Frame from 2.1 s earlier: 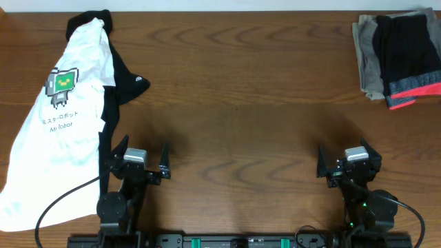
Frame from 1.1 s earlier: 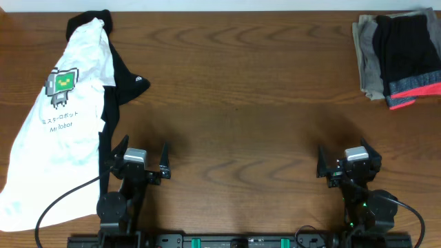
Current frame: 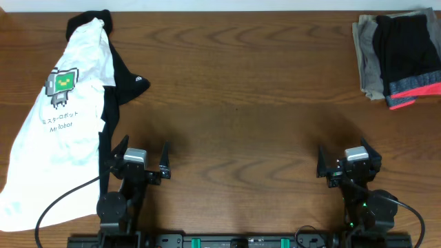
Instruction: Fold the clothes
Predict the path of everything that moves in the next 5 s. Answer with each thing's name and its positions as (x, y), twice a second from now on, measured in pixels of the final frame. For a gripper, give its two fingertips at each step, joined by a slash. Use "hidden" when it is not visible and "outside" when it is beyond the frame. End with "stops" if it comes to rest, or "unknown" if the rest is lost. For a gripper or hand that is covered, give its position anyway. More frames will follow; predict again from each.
robot's left gripper: (128, 139)/(166, 146) (128, 139)/(166, 146) (128, 138)/(165, 145) (127, 135)/(165, 141) (127, 116)/(164, 120) (136, 95)/(171, 98) (129, 89)/(161, 87) (65, 105)/(94, 88) (81, 117)/(105, 102) (83, 113)/(100, 102) (87, 108)/(94, 104)
robot's right gripper: (319, 145)/(358, 138) (319, 145)/(359, 137) (319, 141)/(359, 132) (319, 134)/(359, 124) (310, 110)/(346, 95) (297, 89)/(324, 77) (272, 91)/(296, 76) (259, 97)/(281, 82) (258, 97)/(276, 86) stops

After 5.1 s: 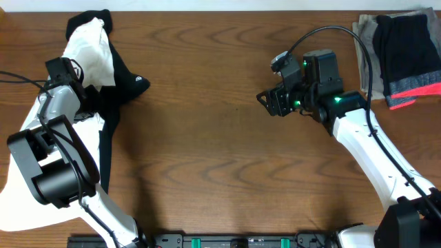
white robot-print T-shirt: (61, 138) (61, 138) (61, 138) (61, 138) (61, 138) (61, 138) (61, 138) (61, 138) (61, 137) (73, 128) (132, 102)
robot's left gripper: (87, 108)/(94, 104) (82, 102)/(90, 97) (86, 100)/(87, 99) (96, 71)/(97, 70) (170, 46)/(170, 45) (121, 52)/(144, 47) (97, 82)/(119, 75) (93, 96)/(114, 91) (98, 98)/(99, 98) (90, 58)/(91, 58) (170, 36)/(171, 36)
robot's right gripper: (258, 97)/(275, 87) (258, 96)/(275, 87) (258, 96)/(276, 87) (258, 93)/(275, 84) (282, 72)/(296, 68) (273, 75)/(292, 70) (269, 87)/(289, 83) (267, 92)/(286, 88) (267, 91)/(286, 88) (269, 89)/(286, 86) (300, 80)/(319, 77)

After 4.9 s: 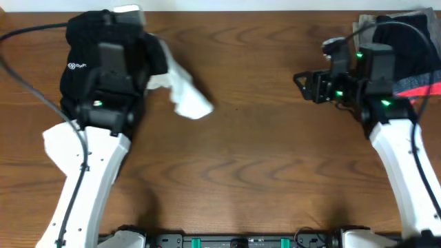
white robot-print T-shirt: (121, 103) (176, 96) (205, 98) (205, 96) (207, 98) (240, 84) (249, 59) (250, 65) (251, 71) (257, 63) (271, 35)
robot's left gripper: (154, 37)/(155, 37) (213, 25)/(214, 25) (232, 33)/(233, 33) (232, 36)/(233, 36) (231, 42)/(231, 42) (193, 49)/(194, 49) (147, 5)/(148, 5) (74, 10)/(75, 10) (98, 7)/(99, 7) outside outside
robot's right gripper: (296, 77)/(315, 74) (286, 88)/(304, 81) (259, 91)/(275, 80) (240, 89)/(255, 77) (253, 72)/(253, 72) (320, 43)/(320, 43) (361, 38)/(361, 38) (404, 41)/(404, 41) (412, 36)/(412, 36) outside outside

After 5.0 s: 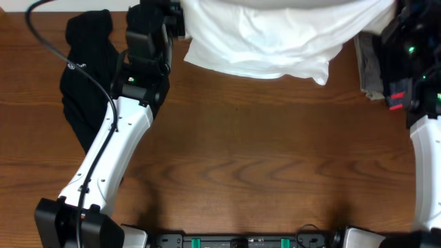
white robot-print T-shirt: (272, 33) (271, 54) (252, 31) (247, 74) (253, 96) (265, 57) (275, 16) (262, 49) (253, 74) (252, 78) (251, 81)
robot's left gripper: outside (161, 8)/(162, 8) outside (87, 27)/(88, 27) outside outside outside (177, 78)/(177, 78) (173, 110)/(174, 110) (171, 135)/(172, 135) (154, 131)/(184, 132)
robot's right gripper: (391, 0)/(391, 0) (377, 7)/(377, 7) outside (430, 24)/(430, 24) outside outside outside (341, 69)/(341, 69) (339, 96)/(339, 96) (344, 102)/(344, 102) (341, 100)/(357, 102)

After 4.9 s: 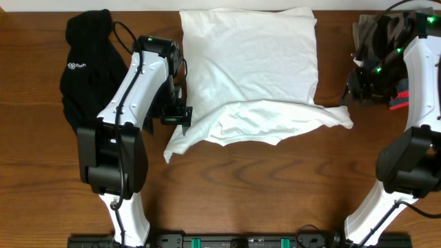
white robot-print T-shirt: (251, 81) (251, 81) (251, 81) (251, 81) (251, 81) (251, 81) (251, 83) (254, 94) (255, 101) stops
robot's left gripper: (156, 134)/(185, 135) (146, 76)/(181, 73) (101, 50)/(137, 40) (101, 48)/(137, 37) (100, 45)/(136, 35) (99, 44)/(136, 35) (99, 44)/(136, 35) (98, 38)/(135, 29) (96, 33)/(134, 27) (98, 41)/(136, 36) (117, 57)/(152, 54)
robot's right gripper: (340, 102)/(356, 104) (308, 92)/(318, 91) (265, 130)/(265, 130) (265, 143)/(265, 143) (265, 159)/(265, 159) (264, 128)/(264, 128) (265, 139)/(265, 139) (266, 164)/(266, 164) (265, 190)/(265, 190) (273, 150)/(279, 149) (263, 140)/(290, 135)

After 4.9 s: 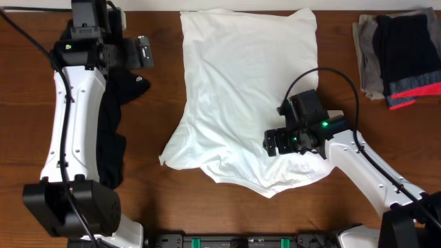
white robot-print T-shirt: (255, 102) (255, 102) (262, 103) (276, 109) (276, 109) (276, 109) (275, 108) (236, 100) (217, 96) stops
robot's left gripper: (114, 56)/(150, 52) (121, 57)/(155, 53) (126, 45)/(160, 45) (153, 34)/(184, 38) (170, 40)/(196, 45) (185, 44)/(203, 47) (188, 40)/(188, 40) (138, 39)/(139, 39) (83, 31)/(110, 20) (67, 28)/(99, 14) (81, 41)/(113, 27)
robot's right gripper: (264, 144)/(293, 139) (277, 146)/(277, 146) (298, 144)/(298, 144) (313, 133)/(333, 137) (305, 101)/(333, 101) (298, 103)/(324, 102) (296, 104)/(321, 102) (293, 104)/(316, 104) (284, 107)/(306, 106) (289, 121)/(289, 121) (289, 128)/(289, 128)

